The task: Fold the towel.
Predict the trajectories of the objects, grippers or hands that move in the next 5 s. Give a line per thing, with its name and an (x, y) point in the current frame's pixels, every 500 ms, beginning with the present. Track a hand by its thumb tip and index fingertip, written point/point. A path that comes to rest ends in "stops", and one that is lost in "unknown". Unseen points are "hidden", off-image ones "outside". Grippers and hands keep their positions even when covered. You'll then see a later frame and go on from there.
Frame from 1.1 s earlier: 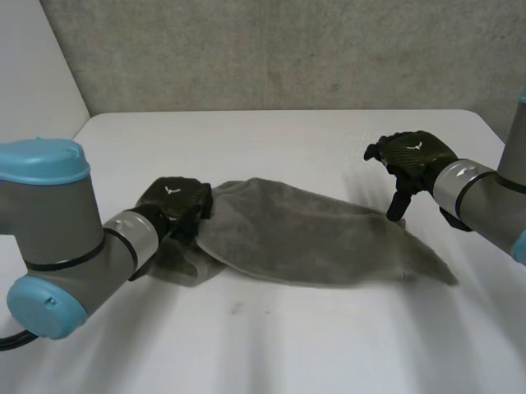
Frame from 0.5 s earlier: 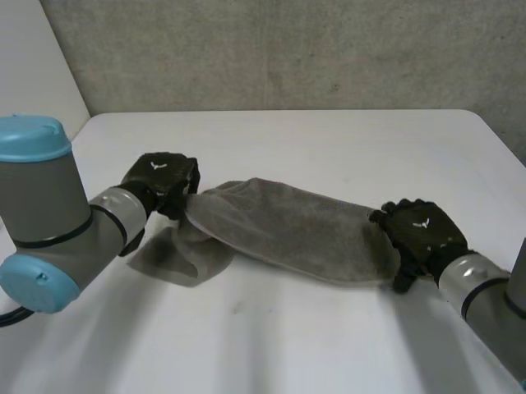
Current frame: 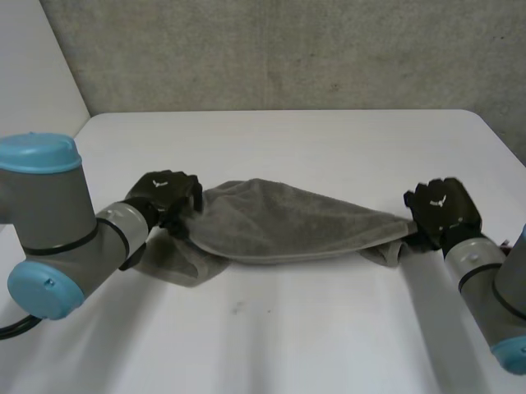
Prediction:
grey towel: (285, 227) (288, 229) (289, 228) (293, 224) (281, 94) (281, 124) (286, 203) (290, 232) (293, 229) (296, 226) (296, 225)
left robot hand: (184, 233)/(199, 209) (180, 253)/(205, 189) (194, 244)/(229, 190) (189, 225)/(209, 196) outside outside (103, 282)/(122, 265) (116, 254)/(139, 228) (138, 209)/(169, 166) (156, 177)/(189, 118) (153, 202)/(172, 131)
right robot hand: (412, 242)/(408, 205) (426, 220)/(417, 200) (427, 208)/(416, 190) (436, 191)/(427, 176) outside outside (478, 274)/(451, 248) (472, 252)/(446, 217) (460, 216)/(439, 166) (453, 195)/(435, 137) (463, 234)/(447, 198)

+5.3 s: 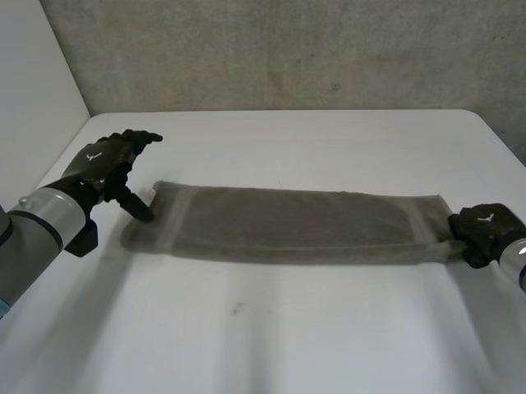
grey towel: (296, 225) (374, 242) (311, 241) (311, 241) (292, 238) (288, 250) (284, 251) (284, 250) (286, 239) (299, 184) (307, 151)
left robot hand: (151, 218)/(161, 138) (145, 213)/(156, 130) (152, 209)/(162, 126) (194, 231)/(212, 152) (194, 230)/(213, 148) (196, 207)/(212, 122) (224, 258)/(239, 187) (211, 242)/(230, 162) (122, 139)/(129, 35) (132, 138)/(138, 31) (138, 138)/(143, 30)
right robot hand: (468, 257)/(455, 235) (524, 175)/(511, 146) (229, 254)/(215, 232) (394, 281)/(381, 258) (293, 237)/(271, 208) (316, 239)/(277, 171) (321, 265)/(291, 203) (357, 223)/(334, 153) (432, 120)/(425, 26) (426, 130)/(417, 39) (422, 136)/(412, 46)

